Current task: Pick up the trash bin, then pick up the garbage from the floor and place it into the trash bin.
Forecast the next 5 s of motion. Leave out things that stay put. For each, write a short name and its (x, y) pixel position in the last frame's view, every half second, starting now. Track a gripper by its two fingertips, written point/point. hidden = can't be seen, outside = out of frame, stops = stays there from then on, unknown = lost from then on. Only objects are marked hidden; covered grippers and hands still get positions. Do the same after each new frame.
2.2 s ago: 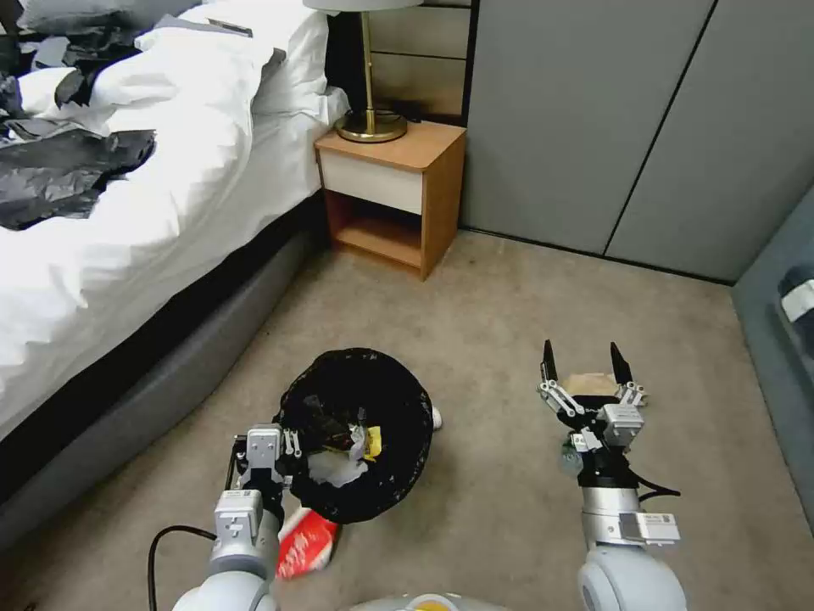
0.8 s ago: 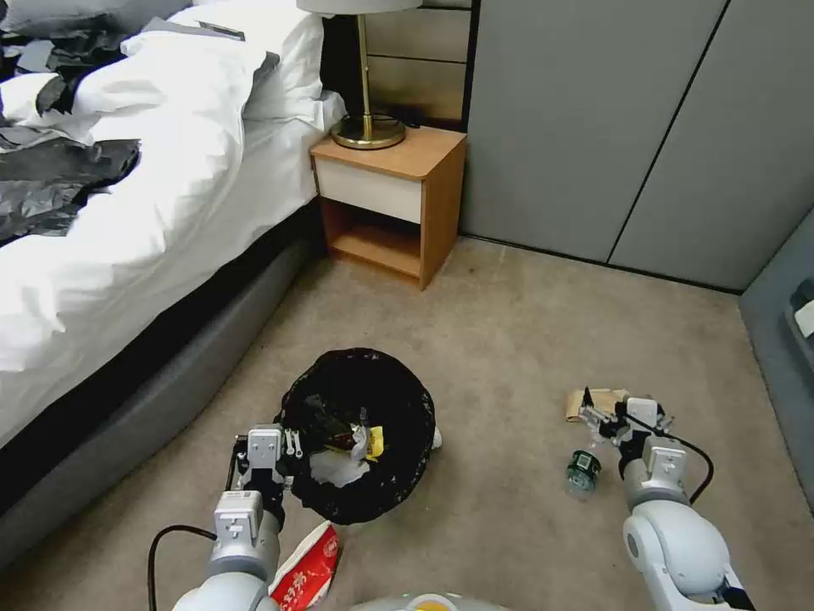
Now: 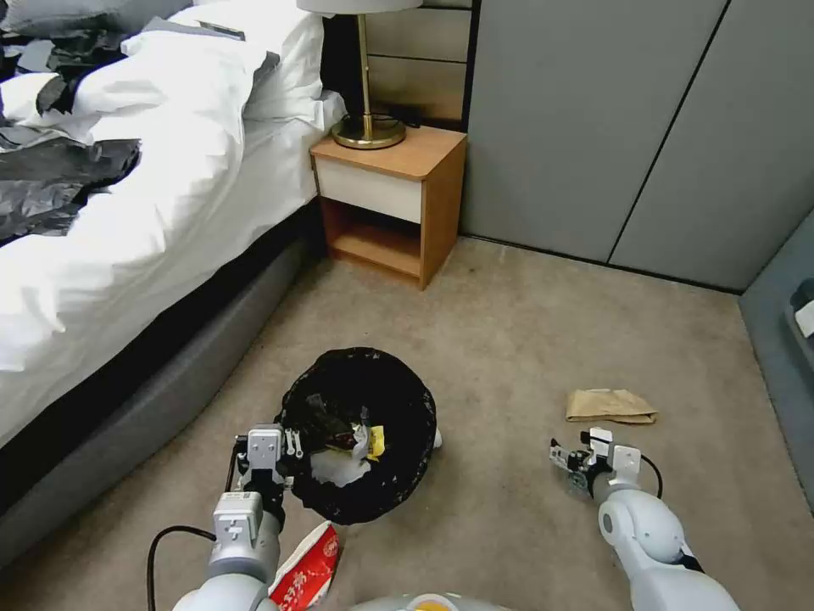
clear water bottle with green label: (585, 466) (585, 466) (576, 461) (579, 443) (584, 416) (508, 322) (419, 350) (383, 403) (374, 440) (364, 427) (360, 442)
robot's right gripper: (614, 435)/(563, 425) (601, 453)/(554, 443) (590, 454)/(564, 448) (581, 452)/(572, 450) (588, 426)/(579, 425) (503, 282)/(491, 287) (401, 359)/(391, 370) (373, 405)/(363, 415) (388, 404)/(357, 438) (407, 391)/(359, 446) (479, 296)/(409, 338)

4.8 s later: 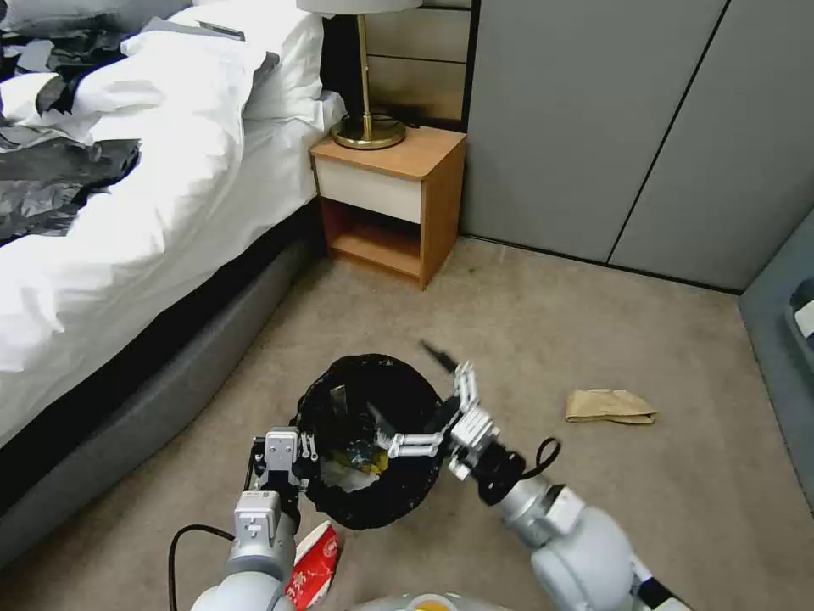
brown paper bag: (610, 406) (610, 406) (610, 406) (608, 406) (567, 390) (549, 383) (530, 377) (521, 387) (526, 414) (531, 431) (533, 438)
small white drink bottle: hidden hidden (412, 443) (411, 443) hidden hidden hidden hidden (330, 524) (329, 548) (328, 558)
robot's right gripper: (423, 341)/(367, 397) (565, 310)/(489, 323) (586, 355)/(512, 361) (579, 359)/(508, 365) (583, 355)/(512, 361) (586, 353)/(514, 359) (589, 351)/(517, 357) (587, 351)/(516, 358) (587, 349)/(515, 357) (589, 343)/(516, 352) (605, 343)/(537, 342)

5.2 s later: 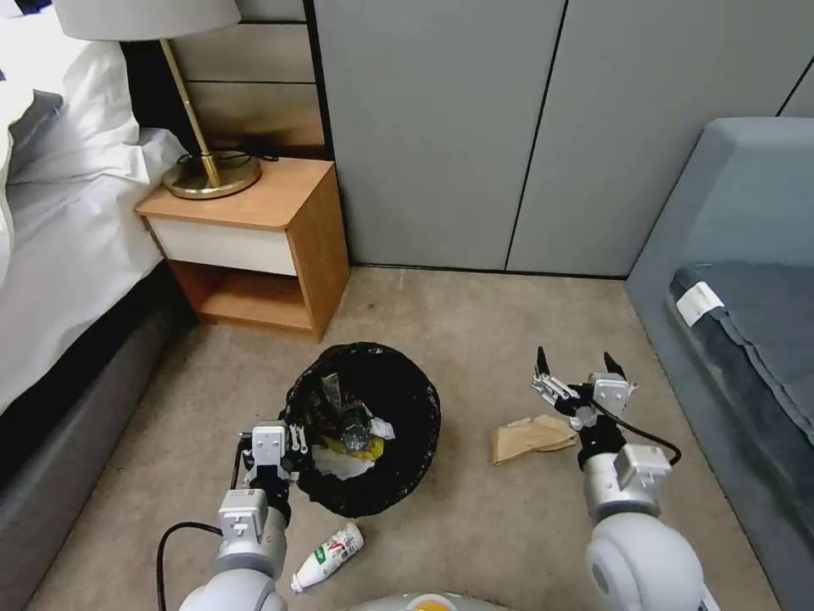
brown paper bag: (533, 438) (533, 438) (533, 438) (533, 438) (533, 438) (533, 438) (533, 437) (532, 436) (532, 435) (533, 421) (505, 367)
robot's right gripper: (605, 356)/(541, 350) (583, 428)/(531, 413) (571, 467)/(524, 447) (564, 461)/(520, 441) (560, 460)/(519, 440) (554, 443)/(514, 425) (559, 438)/(521, 419) (556, 434)/(532, 422) (548, 423)/(547, 423) (549, 412)/(549, 411) (514, 328)/(514, 328)

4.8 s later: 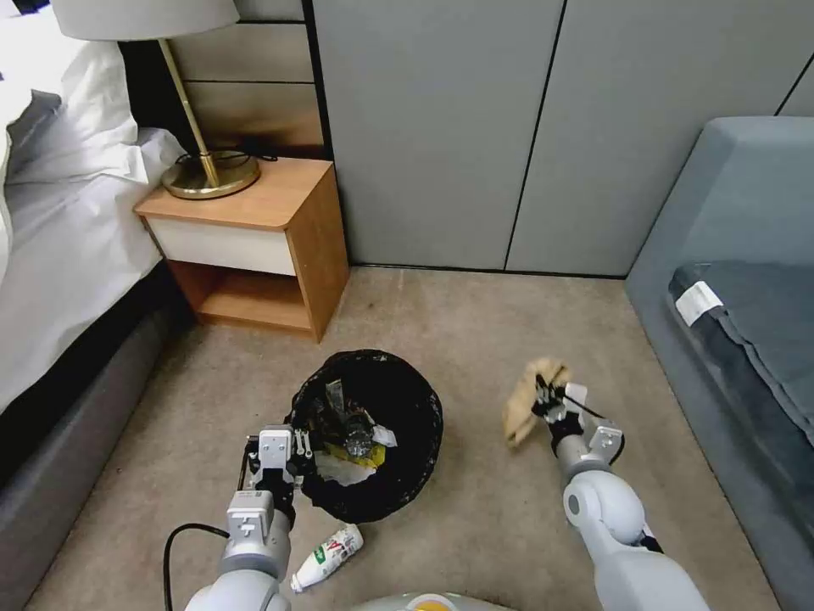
black lined trash bin: (366, 437) (369, 439) (375, 443) (379, 446) (383, 448) (386, 449) (389, 449) (390, 450) (384, 447) (374, 441) (369, 436)
clear water bottle with green label: (359, 435) (361, 439) (365, 443) (368, 445) (371, 447) (374, 446) (377, 444) (378, 444) (373, 442) (367, 437) (364, 434)
brown paper bag: (534, 400) (462, 318) (411, 390) (404, 414) (397, 439) (386, 459) (373, 475) (370, 481) (365, 480) (358, 475) (353, 472)
robot's left gripper: (299, 406)/(300, 406) (301, 409)/(302, 409) (308, 410)/(309, 410) (312, 412)/(313, 413) (321, 414)/(322, 414) (322, 413)/(323, 413) (324, 413)/(325, 413) (328, 415)/(328, 415) (321, 414)/(322, 414) (302, 407)/(303, 407) (295, 403)/(296, 403)
robot's right gripper: (536, 369)/(536, 369) (461, 302)/(461, 302) (411, 369)/(411, 369) (397, 386)/(397, 386) (381, 417)/(381, 417) (379, 447)/(377, 449) (394, 441)/(368, 468) (405, 423)/(360, 467) (423, 398)/(374, 444) (476, 320)/(410, 362) (536, 330)/(467, 350)

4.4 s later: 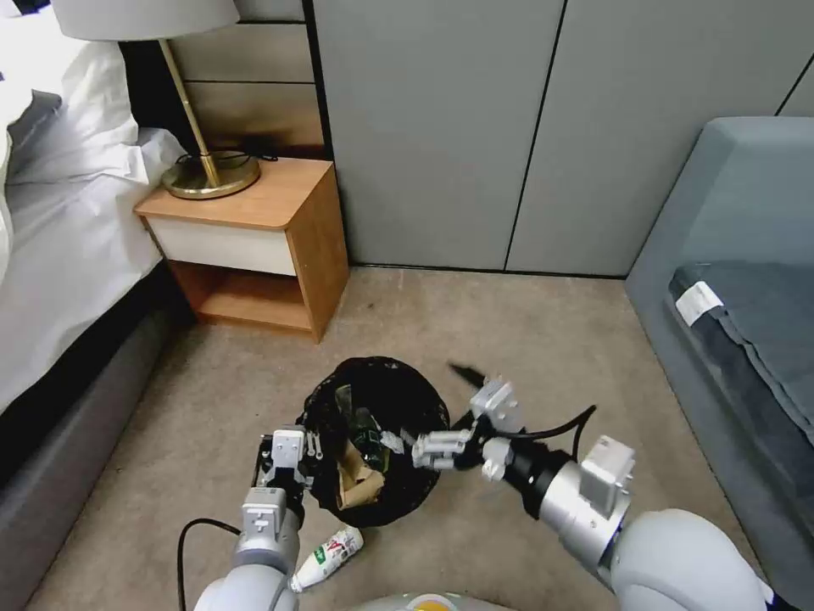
black lined trash bin: (375, 442) (370, 437) (365, 433) (361, 428) stops
clear water bottle with green label: (368, 438) (364, 435) (361, 432) (358, 428) stops
brown paper bag: (359, 476) (354, 472) (350, 469) (345, 465) stops
small white drink bottle: (328, 558) (333, 554) (338, 551) (348, 546) (395, 533) (441, 533) (473, 539) (485, 534) (483, 514) (479, 485) (475, 456)
robot's left gripper: (308, 408)/(309, 408) (296, 403)/(297, 403) (293, 402)/(293, 402) (292, 401)/(293, 401) stops
robot's right gripper: (453, 354)/(395, 397) (531, 325)/(461, 347) (543, 336)/(476, 350) (547, 327)/(481, 341) (549, 324)/(483, 338) (550, 320)/(484, 333) (551, 319)/(484, 332) (553, 317)/(486, 330) (557, 316)/(490, 328) (561, 311)/(493, 323) (561, 293)/(495, 310)

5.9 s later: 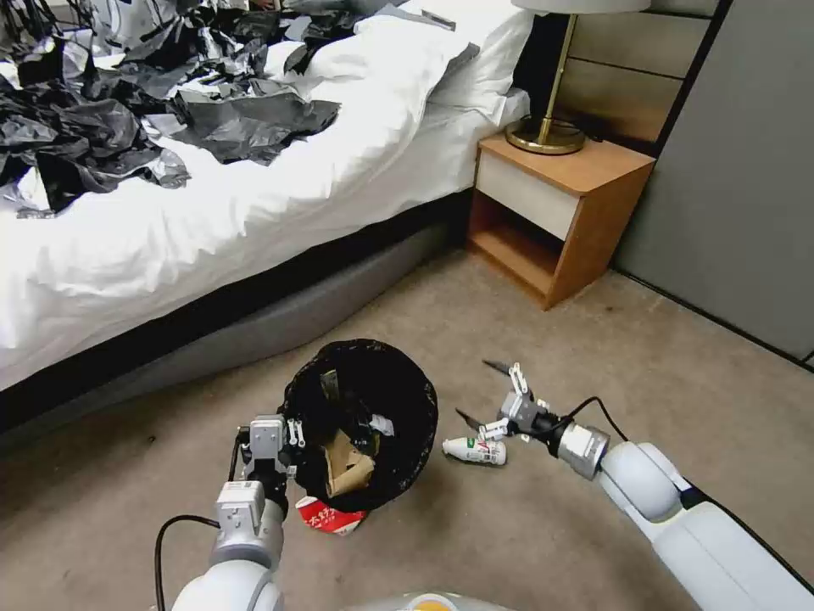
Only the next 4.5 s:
small white drink bottle: (474, 451) (474, 451) (474, 451) (474, 451) (474, 451) (473, 452) (472, 451) (463, 384) (442, 316) (394, 352)
robot's right gripper: (483, 371)/(460, 419) (483, 412)/(467, 461) (485, 427)/(469, 474) (489, 425)/(470, 466) (480, 427)/(461, 468) (482, 448)/(468, 478) (476, 450)/(469, 463) (476, 405)/(465, 416) (449, 302)/(432, 315) (385, 365)/(368, 386)

